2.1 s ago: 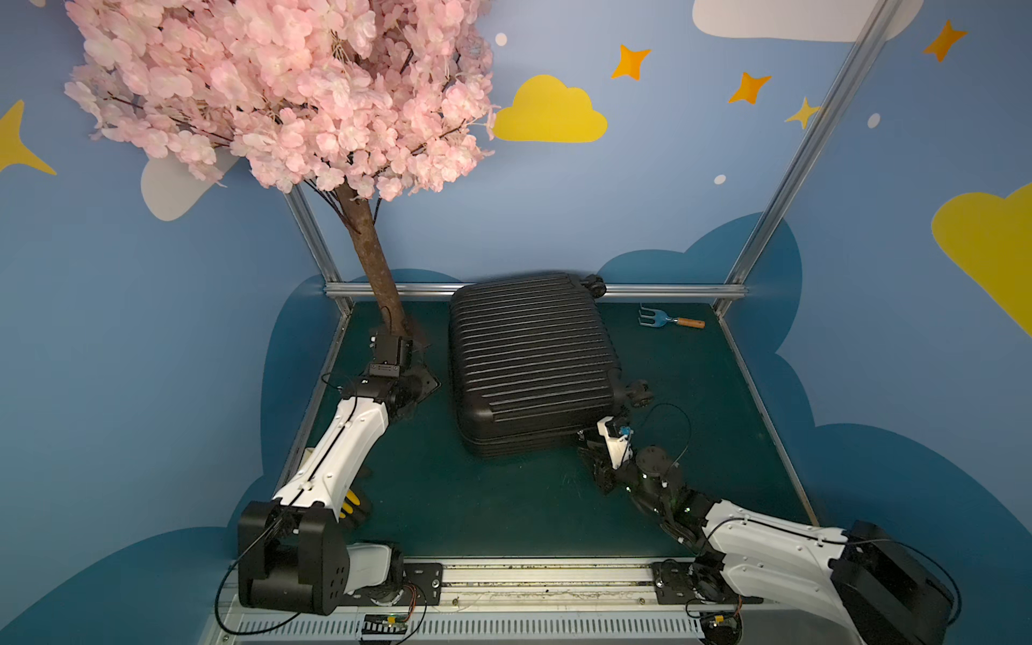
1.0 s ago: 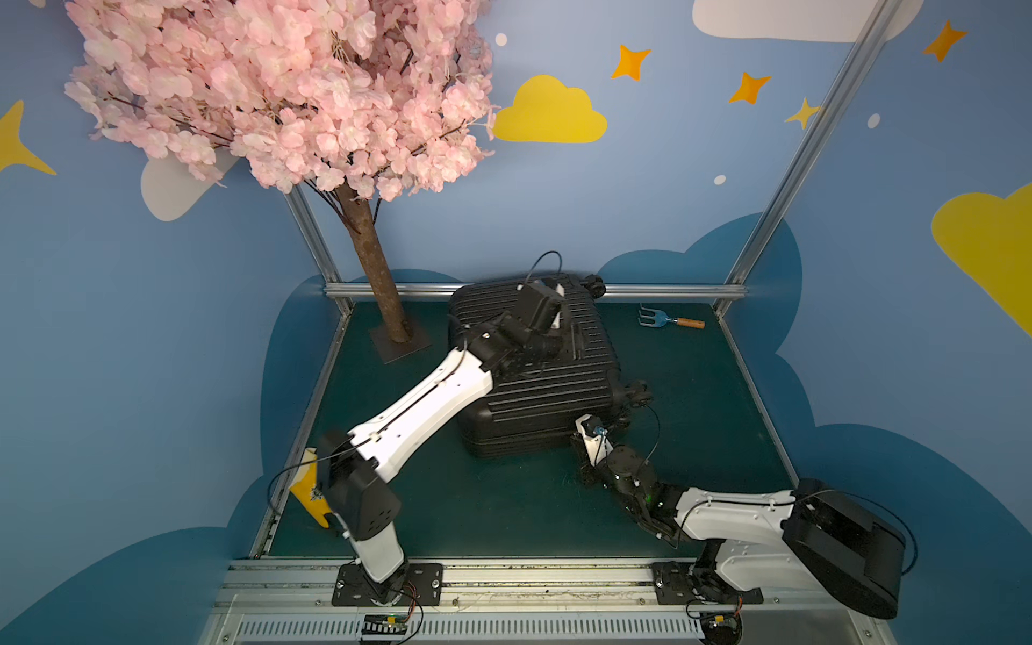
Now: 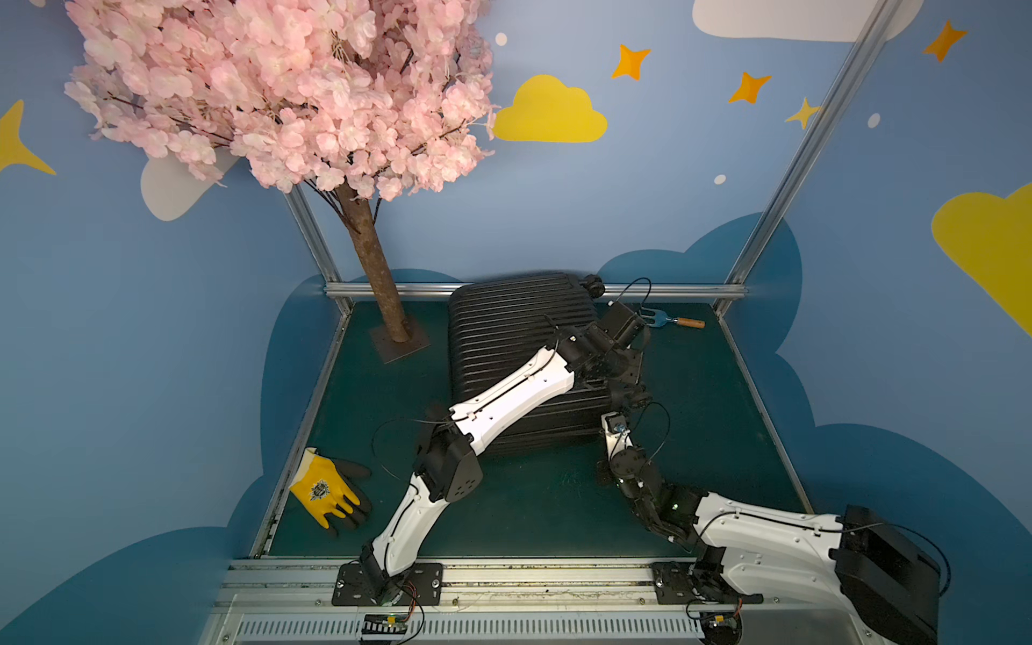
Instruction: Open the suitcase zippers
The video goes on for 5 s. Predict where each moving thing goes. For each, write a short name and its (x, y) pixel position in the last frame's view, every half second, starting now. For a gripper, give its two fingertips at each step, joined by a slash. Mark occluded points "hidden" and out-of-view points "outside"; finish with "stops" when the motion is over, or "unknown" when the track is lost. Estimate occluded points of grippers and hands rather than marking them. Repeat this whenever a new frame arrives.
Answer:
black hard-shell suitcase: (535, 363) (540, 366) (539, 361) (511, 370) (505, 371) (507, 368) (510, 364) (513, 364) (516, 368) (522, 385) (524, 392)
left gripper: (635, 392)/(640, 374) (622, 381)/(627, 361) (584, 387)/(589, 369) (575, 400)/(581, 381) (588, 408)/(592, 388) (583, 407)/(588, 388) (579, 406)/(584, 387) (486, 367)/(479, 342) (478, 382)/(469, 354) (535, 448)/(533, 417) (519, 406)/(532, 377)
right gripper: (601, 434)/(608, 432) (619, 429)/(626, 426) (622, 424)/(629, 422) (571, 456)/(578, 453) (565, 458)/(572, 455) (578, 449)/(584, 444) (590, 439)/(597, 434) (600, 416)/(608, 389) (584, 347)/(589, 328) (554, 317)/(558, 301) (590, 326)/(592, 305)

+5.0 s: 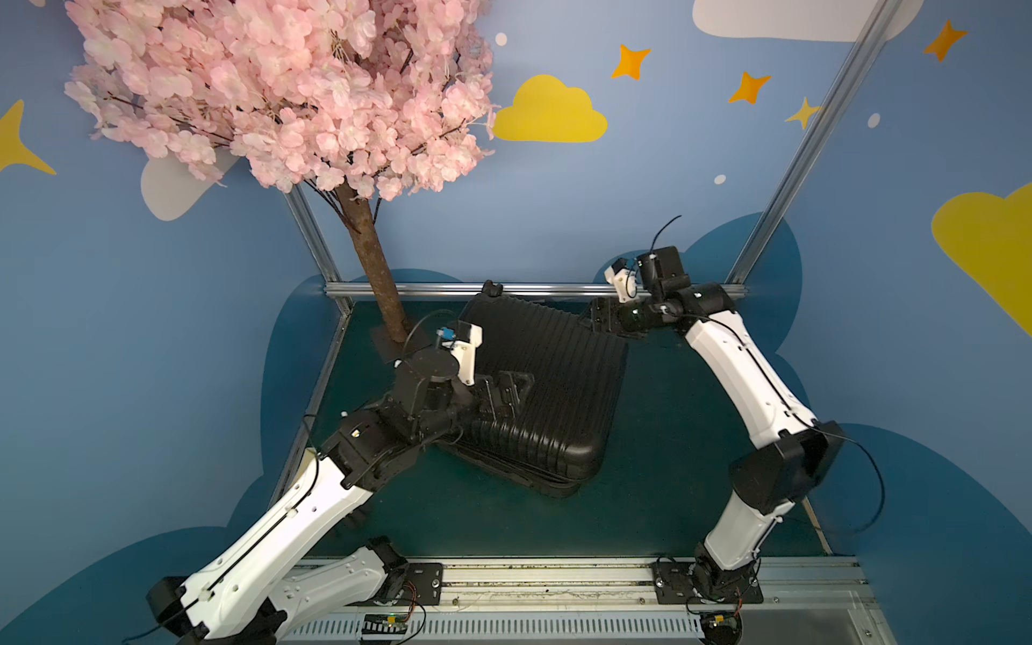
black hard-shell suitcase: (524, 392) (523, 392) (521, 392) (525, 392) (536, 392) (541, 392) (542, 392) (542, 392) (543, 389) (539, 363) (543, 328)
left gripper: (519, 406)/(532, 377) (441, 364)/(427, 338) (439, 361)/(427, 342) (440, 371)/(437, 353) (450, 396)/(460, 374) (454, 404)/(468, 380) (455, 405)/(469, 381) (455, 405)/(469, 381) (456, 390)/(469, 365) (428, 375)/(414, 348) (435, 376)/(420, 350)
right gripper: (590, 326)/(592, 305) (600, 421)/(607, 406) (603, 453)/(598, 435) (610, 446)/(606, 427) (635, 425)/(631, 406) (646, 439)/(654, 411) (648, 454)/(655, 425) (648, 463)/(648, 443) (651, 440)/(656, 425) (630, 335)/(625, 319) (632, 267)/(630, 251)

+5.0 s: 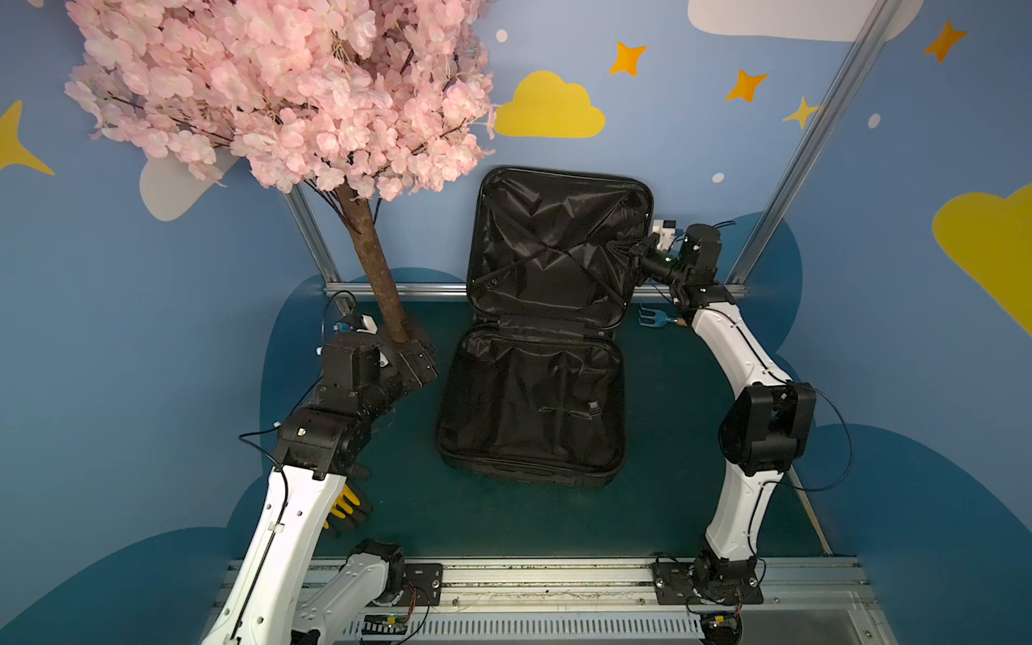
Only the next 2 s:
left gripper: (435, 376)/(421, 350) (434, 391)/(427, 363) (434, 408)/(430, 380) (437, 416)/(435, 390) (439, 422)/(439, 397)
right gripper: (632, 263)/(630, 247) (639, 334)/(641, 312) (643, 379)/(645, 354) (649, 397)/(650, 375) (653, 411)/(653, 390)

